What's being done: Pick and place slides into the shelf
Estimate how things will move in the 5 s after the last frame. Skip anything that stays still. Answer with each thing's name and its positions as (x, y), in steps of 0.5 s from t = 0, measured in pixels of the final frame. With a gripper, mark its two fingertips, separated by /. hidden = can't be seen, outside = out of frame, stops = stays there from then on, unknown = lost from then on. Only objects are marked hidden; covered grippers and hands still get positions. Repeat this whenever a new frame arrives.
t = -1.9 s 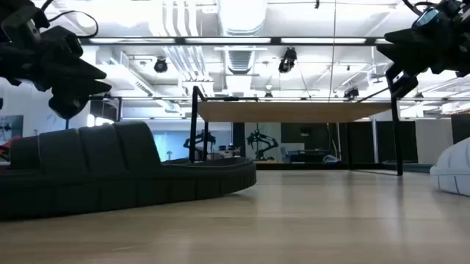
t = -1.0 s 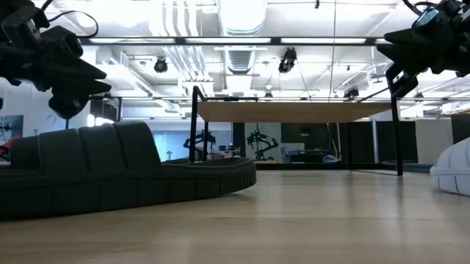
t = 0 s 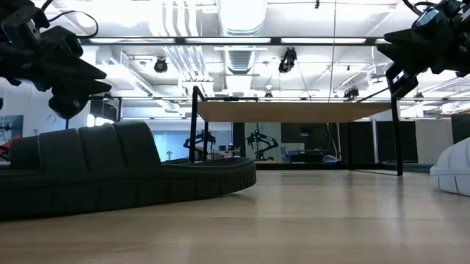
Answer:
robot's right gripper: (384, 40)/(379, 46) (384, 39)/(379, 47) (386, 18)/(380, 27) outside outside outside outside (360, 9)/(358, 14) (430, 15)/(417, 26) outside outside

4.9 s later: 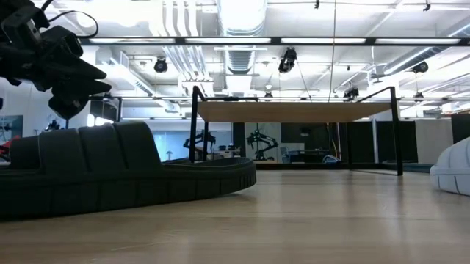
white slide sandal: (457, 169) (457, 169) (456, 167) (452, 163) (428, 137) (365, 114) (288, 137) (289, 157) (291, 160) (294, 162) (295, 163)
robot's right gripper: outside outside outside outside (407, 112)/(407, 111) (323, 119)/(323, 119) (277, 138)/(277, 138) (280, 152)/(279, 150) (292, 155)/(289, 145) (336, 102)/(326, 99) outside

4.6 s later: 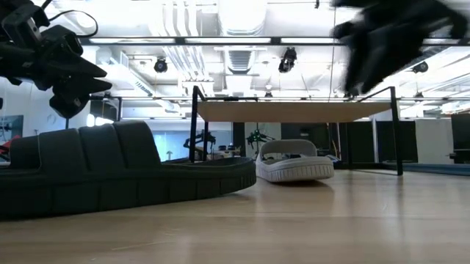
white slide sandal: hidden hidden hidden hidden hidden hidden hidden (466, 170) (449, 167) (403, 164) (361, 162)
robot's right gripper: (370, 93)/(355, 91) outside outside outside outside outside outside outside (460, 152)/(459, 152) (356, 149)/(356, 149) (327, 149)/(327, 149)

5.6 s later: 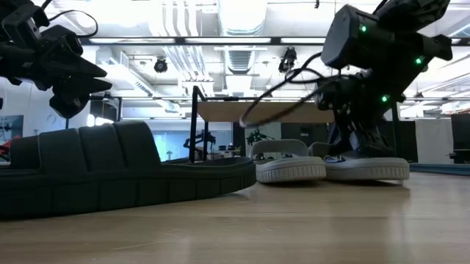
white slide sandal: (288, 164) (288, 164) (288, 164) (288, 164) (288, 164) (288, 164) (288, 164) (284, 163) (279, 162) (275, 161) (274, 161)
white slide sandal: (358, 164) (362, 164) (362, 164) (362, 164) (353, 163) (338, 162) (322, 161) stops
robot's right gripper: (329, 155)/(327, 149) (371, 141)/(365, 139) (426, 142)/(426, 142) (427, 155)/(427, 155) (396, 188)/(396, 188) (337, 172)/(337, 172) (341, 150)/(341, 150) (330, 149)/(330, 149) (285, 166)/(285, 166) (278, 151)/(278, 151) (284, 128)/(284, 128)

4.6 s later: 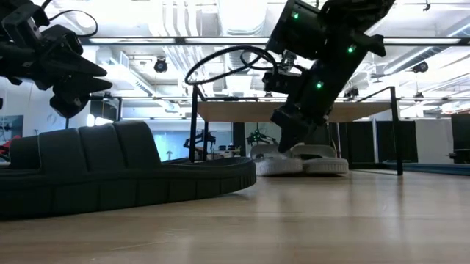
robot's right gripper: (279, 152)/(280, 152) (304, 128)/(304, 128) (334, 151)/(334, 151) (330, 165)/(330, 165) (340, 161)/(340, 161) (319, 102)/(319, 103) (283, 55)/(287, 72) (247, 35)/(252, 55) (181, 64)/(193, 88) (134, 82)/(153, 112) (108, 100)/(128, 129)

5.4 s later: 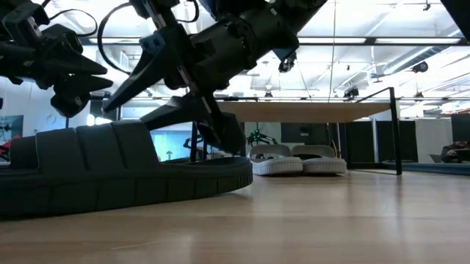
black slide sandal: (115, 172) (140, 128) (165, 84) (194, 80) (224, 87) (254, 94) (263, 95) stops
robot's left gripper: (108, 90)/(105, 80) (108, 90)/(105, 81) (108, 90)/(105, 81) (108, 90)/(105, 81) (109, 89)/(105, 80) (109, 89)/(105, 80) (109, 88)/(106, 79) (114, 79)/(111, 72) (117, 31)/(112, 20) outside (129, 20)/(127, 9)
robot's right gripper: (109, 111)/(123, 130) (116, 121)/(116, 122) (162, 52)/(162, 53) (235, 22)/(235, 22) (257, 68)/(257, 68) (247, 81)/(249, 83) (237, 86)/(246, 92) (239, 62)/(249, 69) (251, 51)/(260, 57) (251, 41)/(259, 48) (256, 28)/(265, 36)

